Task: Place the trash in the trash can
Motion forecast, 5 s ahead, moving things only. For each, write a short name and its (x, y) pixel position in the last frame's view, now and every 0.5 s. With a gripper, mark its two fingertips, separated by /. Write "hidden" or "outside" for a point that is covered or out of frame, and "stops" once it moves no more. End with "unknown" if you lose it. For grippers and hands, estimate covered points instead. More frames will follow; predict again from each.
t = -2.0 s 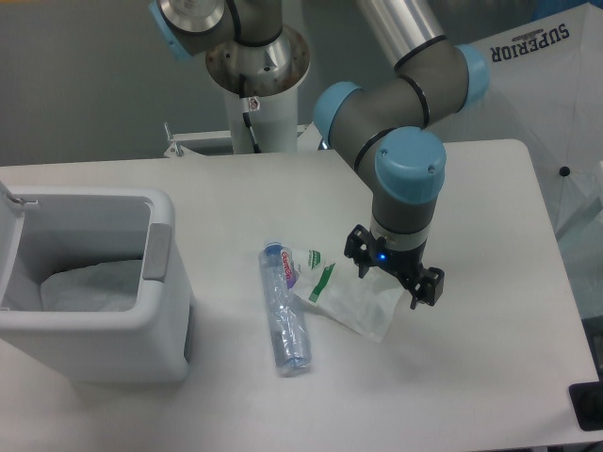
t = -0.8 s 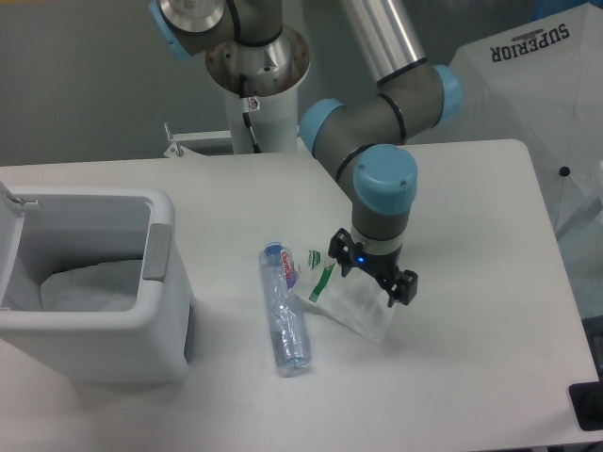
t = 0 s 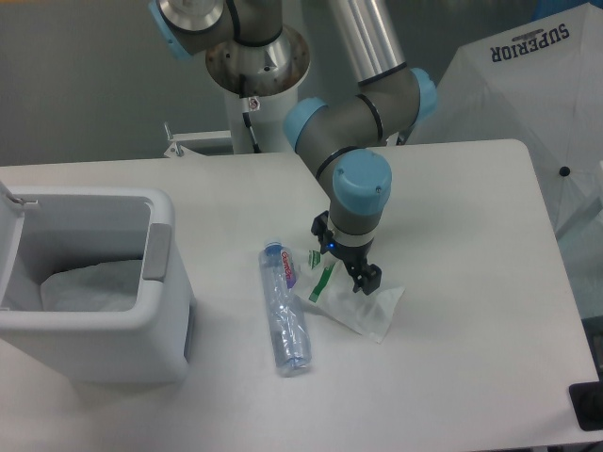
white plastic wrapper with green stripe: (349, 295) (347, 292) (345, 290) (345, 289) (353, 291) (357, 289) (361, 287) (318, 271) (217, 239) (105, 207) (62, 234)
gripper: (358, 287)/(327, 252) (343, 313)/(312, 279) (332, 306)/(320, 293) (328, 301)/(328, 301) (344, 305)/(344, 305) (374, 304)/(374, 304) (379, 307)/(379, 307) (363, 294)/(363, 294) (279, 280)/(279, 280) (98, 227)/(98, 227) (52, 237)/(42, 234)

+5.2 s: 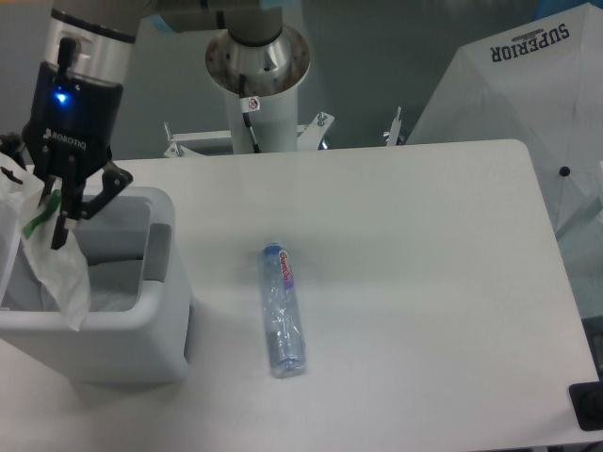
white plastic wrapper with green stripe: (47, 243) (45, 252) (54, 262) (73, 280) (80, 288) stops
gripper: (63, 249)/(27, 237) (105, 252)/(22, 227) (109, 228)/(25, 203) (125, 176)/(34, 145) (282, 261)/(204, 249) (336, 336)/(269, 333) (358, 356)/(298, 361) (346, 353)/(291, 356) (319, 353)/(266, 354) (313, 349)/(261, 349) (311, 347)/(259, 347)

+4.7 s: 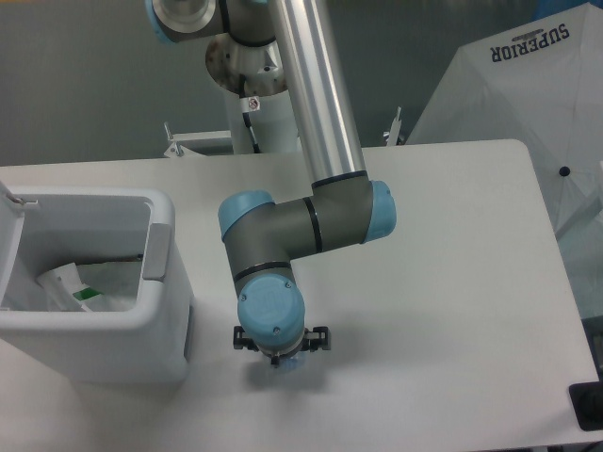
clear plastic bottle: (282, 310) (282, 310) (282, 309) (286, 307) (290, 306) (297, 304) (306, 312) (310, 329) (293, 326) (247, 286) (196, 230)
gripper: (310, 346)/(259, 346) (310, 347)/(259, 347) (313, 349)/(263, 349) (307, 349)/(270, 349) (307, 349)/(271, 349) (317, 351)/(281, 352) (333, 354)/(296, 356) (343, 361)/(301, 363) (324, 348)/(280, 344) (273, 307)/(224, 295) (221, 247)/(166, 228)

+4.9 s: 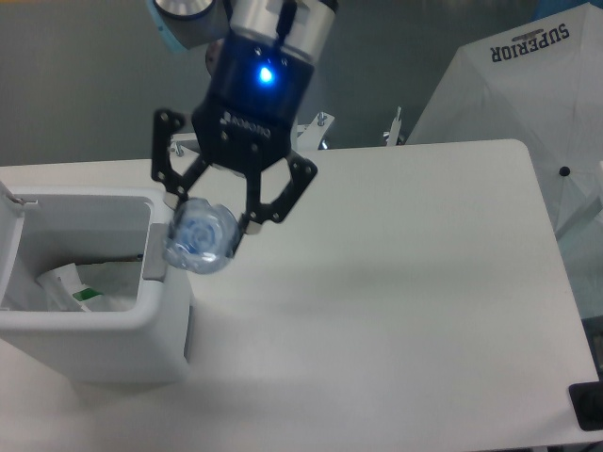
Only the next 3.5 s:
clear plastic bottle: (204, 234) (137, 197) (83, 187) (57, 216) (74, 246) (100, 261) stops
gripper: (226, 252)/(171, 234) (166, 206)/(110, 183) (100, 205)/(44, 178) (71, 245)/(18, 218) (69, 269)/(12, 237) (91, 272)/(9, 226) (230, 285)/(149, 251) (379, 308)/(305, 289)

